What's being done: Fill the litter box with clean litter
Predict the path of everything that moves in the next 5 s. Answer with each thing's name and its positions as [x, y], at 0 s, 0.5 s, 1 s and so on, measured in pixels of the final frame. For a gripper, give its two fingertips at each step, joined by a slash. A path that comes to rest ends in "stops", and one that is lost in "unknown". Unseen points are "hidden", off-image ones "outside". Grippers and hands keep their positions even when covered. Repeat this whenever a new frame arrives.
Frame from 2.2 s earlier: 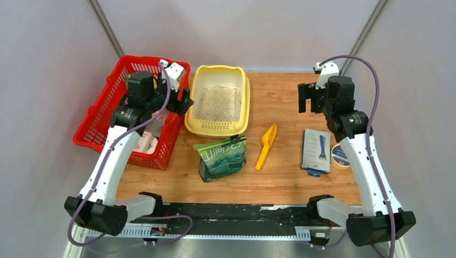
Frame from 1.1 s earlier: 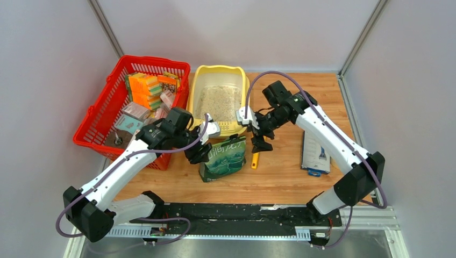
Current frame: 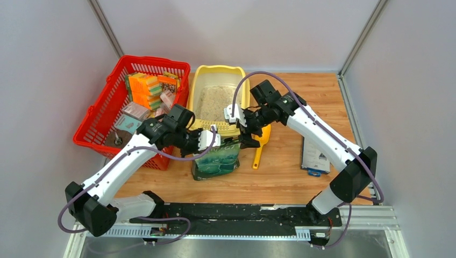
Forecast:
green litter bag: [216, 160] [213, 160] [213, 159] [213, 158] [213, 158] [213, 158] [213, 158] [213, 158] [213, 159] [218, 157] [225, 153]
black bag clip: [229, 141] [226, 142] [227, 134] [247, 125] [281, 122] [284, 129] [284, 134] [284, 135] [284, 135] hidden hidden
robot's left gripper: [201, 152]/[201, 152] [197, 151]/[197, 152] [197, 151]/[198, 152] [198, 151]/[198, 152] [199, 151]/[200, 152] [199, 151]/[200, 152] [199, 151]/[200, 152] [199, 152]/[200, 153] [200, 153]/[200, 153] [199, 150]/[200, 151] [192, 133]/[200, 141]
robot's right gripper: [241, 148]/[237, 128] [228, 149]/[225, 133] [225, 139]/[225, 139] [256, 108]/[256, 108] [284, 115]/[284, 115] [285, 129]/[285, 129] [284, 129]/[297, 134] [254, 122]/[263, 116] [234, 147]/[234, 132] [229, 145]/[229, 145] [246, 149]/[248, 132]

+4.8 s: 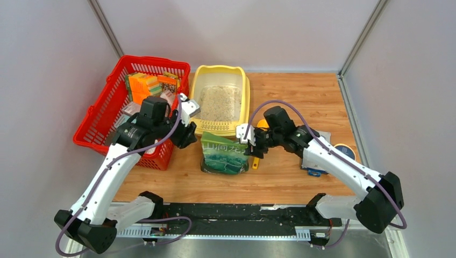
robot's left gripper: [191, 132]/[197, 139] [199, 137]/[208, 142] [209, 140]/[215, 141] [213, 135]/[215, 136] [212, 134]/[214, 135] [201, 131]/[210, 133] [201, 131]/[210, 133] [203, 122]/[210, 127] [202, 122]/[206, 131] [211, 125]/[213, 128] [210, 128]/[210, 128]
robot's right gripper: [244, 154]/[244, 141] [251, 134]/[259, 128] [241, 133]/[243, 135] [240, 125]/[241, 123] [232, 130]/[234, 125] [230, 139]/[236, 137] [225, 129]/[225, 129] [224, 123]/[224, 123] [222, 127]/[222, 127] [221, 127]/[221, 127] [230, 126]/[234, 112]

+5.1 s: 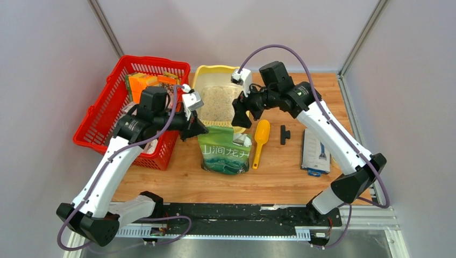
yellow scoop: [261, 143] [261, 143] [261, 143] [261, 143] [261, 143] [261, 143] [261, 143] [261, 142] [266, 133] [263, 125] [257, 123]
robot's left gripper: [208, 130]/[208, 130] [207, 133]/[207, 133] [205, 134]/[205, 134] [201, 138]/[201, 138] [201, 137]/[201, 137] [203, 135]/[203, 135] [187, 111]/[195, 121] [169, 108]/[179, 116] [189, 99]/[197, 111] [221, 100]/[229, 112] [235, 100]/[242, 106]
robot's right gripper: [232, 124]/[240, 111] [236, 136]/[248, 126] [238, 144]/[253, 133] [245, 147]/[261, 132] [251, 144]/[268, 130] [247, 127]/[264, 115] [263, 140]/[277, 138] [264, 142]/[270, 142] [271, 122]/[271, 122] [262, 118]/[262, 118] [255, 115]/[255, 115]

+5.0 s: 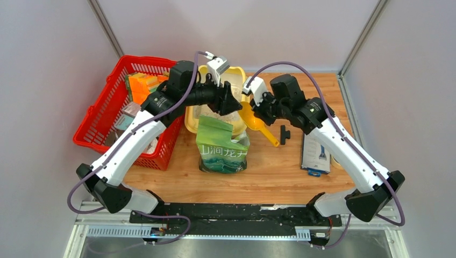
yellow scoop: [257, 123] [256, 123] [250, 126] [239, 118] [235, 119] [233, 122] [232, 126] [230, 121] [228, 116] [231, 115] [233, 111]
robot's left gripper: [234, 100]/[242, 106] [241, 104]/[242, 105] [236, 106]/[236, 106] [223, 103]/[223, 103] [212, 102]/[216, 108] [215, 110]/[217, 117] [223, 118]/[223, 118] [214, 116]/[214, 116] [220, 114]/[220, 114] [227, 111]/[227, 111] [232, 105]/[232, 105]
robot's right gripper: [255, 115]/[255, 115] [254, 114]/[254, 114] [258, 119]/[268, 104] [255, 138]/[262, 117] [256, 127]/[257, 122] [253, 128]/[252, 122] [248, 128]/[247, 122] [257, 97]/[271, 82] [252, 101]/[260, 98] [250, 97]/[254, 98] [250, 97]/[253, 97]

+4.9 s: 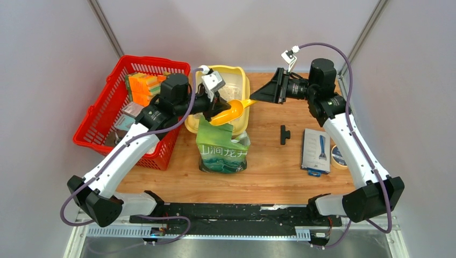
yellow scoop: [233, 111] [234, 110] [245, 109] [262, 109] [264, 118] [258, 127] [252, 129] [249, 131] [244, 133] [242, 133] hidden
robot's left gripper: [231, 106]/[231, 106] [232, 104]/[232, 104] [230, 102]/[233, 108] [220, 110]/[223, 123] [221, 128]/[221, 131] [217, 133]/[217, 133] [215, 131]/[215, 131] [214, 129]/[214, 129] [216, 126]/[216, 126] stops
robot's right gripper: [250, 96]/[253, 97] [250, 100]/[253, 100] [254, 102]/[255, 102] [274, 104]/[276, 102] [275, 112]/[277, 110] [266, 123]/[269, 120] [259, 127]/[261, 123] [252, 125]/[256, 123] [243, 132]/[247, 130] [241, 136]/[246, 135] [238, 140]/[242, 139]

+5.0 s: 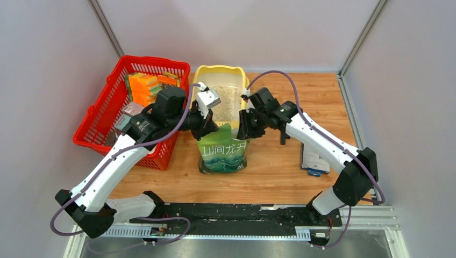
yellow scoop: hidden hidden [236, 132] [240, 128] [242, 127] [243, 126] [244, 125] [243, 125] [246, 121] [245, 106] [241, 90]
robot's left gripper: [218, 127]/[218, 127] [213, 130]/[213, 130] [205, 134]/[205, 134] [206, 132]/[206, 132] [206, 131]/[206, 131] [209, 129]/[209, 129] [209, 129]/[209, 129] [209, 128]/[209, 128] [206, 128]/[206, 128] stops
robot's right gripper: [238, 140]/[242, 140] [236, 136]/[239, 137] [243, 126]/[245, 128] [249, 122]/[251, 124] [252, 121]/[253, 123] [254, 118]/[256, 120] [253, 117]/[255, 119] [256, 116]/[257, 118] [264, 112]/[264, 115] [263, 97]/[263, 99] [255, 80]/[256, 83]

